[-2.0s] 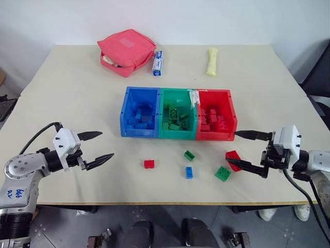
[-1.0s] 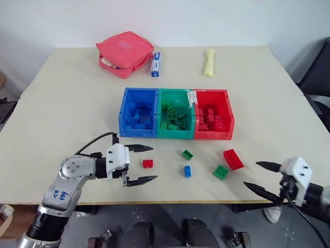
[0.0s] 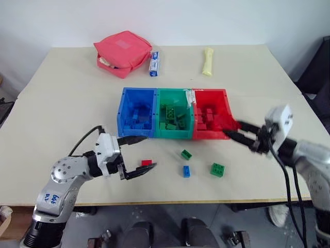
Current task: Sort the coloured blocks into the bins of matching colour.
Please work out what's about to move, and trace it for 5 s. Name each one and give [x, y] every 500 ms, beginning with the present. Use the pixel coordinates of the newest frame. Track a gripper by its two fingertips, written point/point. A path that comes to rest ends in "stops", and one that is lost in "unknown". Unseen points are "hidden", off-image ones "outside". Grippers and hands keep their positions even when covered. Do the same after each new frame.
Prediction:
large red block: [230, 126] [216, 112] [212, 111] [211, 110] [212, 110] [210, 110] [212, 109] [211, 109] [210, 110] [212, 110] [209, 109]
square green block: [218, 170] [220, 172] [220, 171] [219, 170] [214, 161] [186, 115] [184, 118] [182, 120] stops
small green block: [186, 154] [189, 156] [189, 155] [188, 155] [188, 155] [187, 155] [189, 155] [188, 154] [188, 154] [189, 154] [189, 145]
left gripper: [148, 137]/[157, 164] [121, 133]/[135, 154] [151, 145]/[156, 171] [153, 145]/[157, 172] [142, 148]/[147, 174] [120, 144]/[132, 165] [121, 139]/[133, 160] [127, 136]/[139, 158] [143, 140]/[148, 166] [131, 146]/[140, 171] [127, 143]/[138, 166]
right gripper: [236, 121]/[223, 131] [228, 93]/[211, 107] [254, 137]/[244, 158] [243, 152]/[237, 173] [214, 153]/[210, 167] [189, 111]/[182, 121] [200, 108]/[190, 125] [223, 120]/[210, 139] [230, 141]/[219, 161] [189, 146]/[179, 162] [189, 142]/[185, 148]

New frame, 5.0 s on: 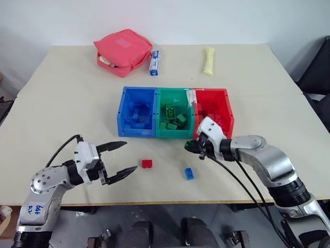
small green block: [189, 145] [181, 100] [177, 126] [184, 126] [182, 126] stops
small blue block: [189, 174] [188, 174] [186, 173] [191, 174] [189, 171] [188, 169] [187, 166] [167, 140] [151, 124] [138, 111] [142, 110]
left gripper: [127, 143]/[138, 166] [109, 133]/[124, 152] [113, 131]/[127, 150] [120, 141]/[127, 164] [126, 144]/[132, 168] [127, 147]/[134, 171] [128, 150]/[136, 174] [116, 145]/[127, 167] [107, 145]/[118, 165] [93, 142]/[105, 161] [124, 146]/[130, 169]
right gripper: [189, 142]/[185, 148] [183, 95]/[174, 103] [207, 107]/[194, 125] [240, 129]/[229, 150] [229, 142]/[221, 161] [207, 151]/[203, 167] [186, 160]/[185, 173] [186, 140]/[183, 157] [193, 132]/[188, 154] [207, 138]/[205, 165] [220, 147]/[217, 174]

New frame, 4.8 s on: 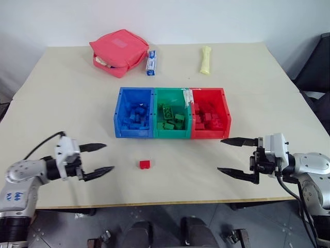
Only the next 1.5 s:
large red block: [207, 108] [210, 109] [217, 111] [216, 110]
square green block: [179, 119] [183, 119] [188, 119] hidden
small green block: [178, 126] [181, 126] [187, 127] [187, 127]
small blue block: [140, 111] [144, 110] [150, 110] [149, 110]
small red block: [145, 164] [147, 163] [167, 153] [203, 128]
left gripper: [107, 145]/[114, 167] [150, 148]/[154, 171] [168, 148]/[171, 157] [204, 124]/[209, 128]
right gripper: [220, 141]/[217, 168] [221, 156]/[217, 183] [240, 150]/[226, 173] [258, 143]/[235, 157]

